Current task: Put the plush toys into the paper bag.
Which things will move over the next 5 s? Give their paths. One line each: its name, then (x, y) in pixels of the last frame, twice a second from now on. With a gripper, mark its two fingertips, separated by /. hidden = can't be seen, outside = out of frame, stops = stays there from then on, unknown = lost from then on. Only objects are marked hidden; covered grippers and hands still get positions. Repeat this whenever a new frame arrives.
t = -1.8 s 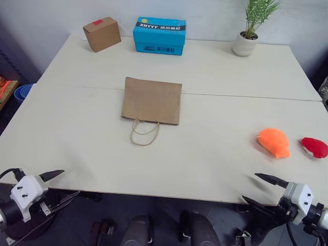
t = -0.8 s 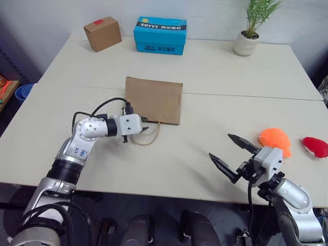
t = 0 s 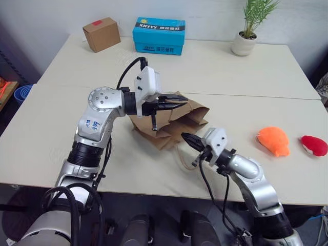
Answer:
brown paper bag: (169, 120) (162, 127) (158, 127) (158, 129) (160, 128) (160, 128) (166, 131) (165, 132) (161, 132) (161, 132) (159, 132)
orange plush toy: (272, 141) (272, 141) (272, 141) (272, 141) (272, 141) (272, 141) (272, 141) (272, 140) (256, 137) (207, 136) (177, 136)
left gripper: (188, 99)/(187, 103) (188, 86)/(187, 89) (186, 76)/(185, 79) (190, 86)/(190, 89) (195, 87)/(195, 91) (196, 85)/(196, 88) (196, 93)/(196, 97) (192, 100)/(191, 103) (186, 101)/(186, 104) (189, 99)/(189, 102) (196, 99)/(195, 102)
right gripper: (182, 133)/(181, 135) (174, 135)/(173, 137) (173, 139)/(172, 142) (167, 139)/(165, 141) (161, 135)/(159, 137) (168, 135)/(165, 140) (243, 144)/(225, 153) (282, 137)/(257, 148) (259, 128)/(246, 137) (202, 127)/(198, 135) (171, 129)/(167, 137)

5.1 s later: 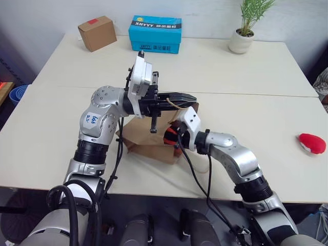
brown paper bag: (158, 132) (164, 133) (160, 135) (161, 136) (160, 136) (154, 136) (158, 141) (156, 142) (157, 141) (159, 141) (185, 127)
orange plush toy: (173, 136) (175, 139) (172, 139) (172, 140) (173, 140) (168, 142) (168, 145) (166, 145) (167, 145) (169, 146) (186, 137)
red and white plush toy: (313, 145) (313, 145) (308, 141) (308, 140) (306, 136) (207, 132) (185, 132) (178, 132) (176, 132) (177, 133) (197, 123)
left gripper: (197, 98)/(196, 101) (192, 100)/(192, 103) (191, 99)/(191, 102) (193, 101)/(193, 104) (193, 102)/(193, 105) (191, 99)/(190, 102) (189, 106)/(188, 109) (193, 108)/(192, 112) (191, 107)/(190, 110) (191, 108)/(190, 111) (193, 77)/(192, 80)
right gripper: (166, 130)/(163, 138) (215, 122)/(205, 139) (307, 157)/(287, 168) (314, 139)/(298, 148) (302, 130)/(297, 136) (204, 128)/(199, 134) (182, 128)/(179, 133) (171, 128)/(168, 136) (195, 134)/(188, 145) (195, 150)/(192, 156) (230, 134)/(228, 136)

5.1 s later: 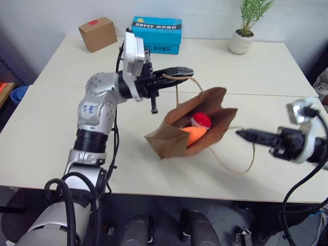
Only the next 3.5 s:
brown paper bag: (191, 125) (197, 112) (197, 117) (197, 116) (198, 118) (200, 120) (198, 133) (191, 135)
orange plush toy: (190, 135) (195, 117) (194, 120) (194, 120) (194, 120) (195, 120) hidden hidden
red and white plush toy: (201, 121) (206, 110) (206, 116) (204, 116) (205, 116) (205, 116) hidden hidden
left gripper: (193, 71)/(193, 74) (186, 72)/(187, 81) (167, 80)/(170, 100) (157, 96)/(160, 112) (167, 109)/(174, 123) (183, 122)/(195, 131) (182, 128)/(184, 132) (170, 124)/(174, 135)
right gripper: (237, 131)/(235, 132) (232, 94)/(230, 96) (240, 99)/(236, 105) (252, 101)/(241, 120) (266, 112)/(252, 133) (271, 134)/(253, 160) (268, 142)/(251, 169) (275, 139)/(257, 167)

